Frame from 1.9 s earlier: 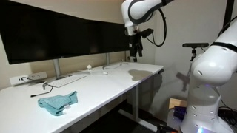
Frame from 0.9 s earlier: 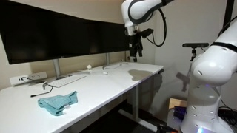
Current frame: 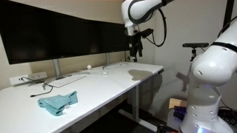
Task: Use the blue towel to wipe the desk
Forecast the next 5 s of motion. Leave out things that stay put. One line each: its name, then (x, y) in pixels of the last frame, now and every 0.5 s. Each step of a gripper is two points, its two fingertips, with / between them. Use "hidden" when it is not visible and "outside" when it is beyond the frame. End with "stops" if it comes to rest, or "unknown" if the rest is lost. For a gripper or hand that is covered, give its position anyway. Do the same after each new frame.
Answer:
gripper: (141, 57)/(136, 62) (138, 57)/(132, 62) (123, 57)/(113, 61) (102, 64)/(88, 68) (83, 72)/(66, 77) (69, 74)/(49, 81) (69, 75)/(50, 82) (64, 83)/(43, 90) (66, 94)/(47, 103) (64, 101)/(51, 108) (58, 104)/(53, 107)

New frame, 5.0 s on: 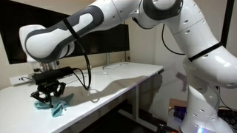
blue towel: (55, 105) (55, 105) (55, 105) (55, 105) (57, 104) (55, 105) (45, 110) (25, 123) (21, 126) (21, 126) (24, 126)
gripper: (58, 104)/(53, 107) (60, 102)/(46, 110) (60, 97)/(40, 107) (62, 99)/(50, 104) (58, 101)/(54, 103) (57, 102)/(54, 104) (44, 109)/(40, 111) (18, 126)/(13, 129) (12, 131)/outside (15, 130)/(9, 132) (20, 128)/(14, 130)

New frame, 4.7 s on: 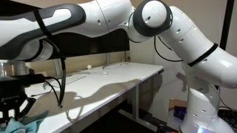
blue towel: (22, 127) (27, 125) (47, 116) (61, 111) (74, 106) (85, 101) (93, 97) (96, 94) (98, 93) (98, 93) (102, 91)
gripper: (16, 129)/(11, 131) (26, 126)/(21, 128) (48, 116)/(44, 117) (61, 111)/(58, 113) (75, 105)/(72, 106) (86, 99)/(84, 100) (93, 95)/(91, 96) (96, 93)/(94, 94) (97, 93)/(94, 93) (97, 93)/(95, 93) (99, 91)/(97, 92)

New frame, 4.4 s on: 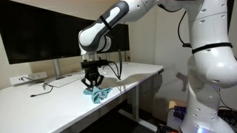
blue towel: (97, 93) (101, 91) (105, 89) (110, 87) (116, 84) (125, 79) (133, 76) (139, 73) (144, 71) (148, 69) (150, 68)
gripper: (97, 93)/(94, 93) (98, 92)/(96, 92) (102, 89)/(100, 90) (109, 87)/(107, 87) (115, 84)/(113, 84) (124, 79)/(122, 79) (132, 76)/(131, 76) (138, 73)/(137, 73) (144, 71)/(142, 71) (148, 69)/(147, 69) (150, 68)/(149, 68)

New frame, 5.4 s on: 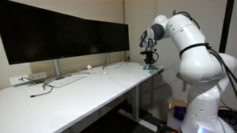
blue towel: (150, 68) (150, 67) (151, 67) (151, 67) (147, 66) (143, 67) (141, 67) (140, 68) stops
gripper: (150, 68)/(149, 68) (150, 67)/(149, 67) (150, 67)/(149, 67) (151, 67)/(151, 67) (148, 66)/(147, 66) (142, 67)/(141, 66) (142, 67)/(141, 67) (140, 67)/(139, 68) (138, 68)/(138, 68) (139, 68)/(138, 68) (140, 69)/(139, 69)

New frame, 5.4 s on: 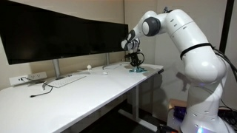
blue towel: (138, 70) (135, 72) (133, 73) (132, 73) (130, 73) (126, 74) (123, 74) (120, 76) (117, 78) (115, 80) (114, 81)
gripper: (138, 70)/(137, 70) (135, 71)/(134, 71) (132, 72)/(131, 72) (132, 72)/(131, 72) (129, 72)/(128, 72) (126, 73)/(124, 73) (123, 74)/(121, 74) (118, 75)/(117, 75) (116, 77)/(114, 77) (114, 79)/(112, 80) (113, 79)/(112, 80)

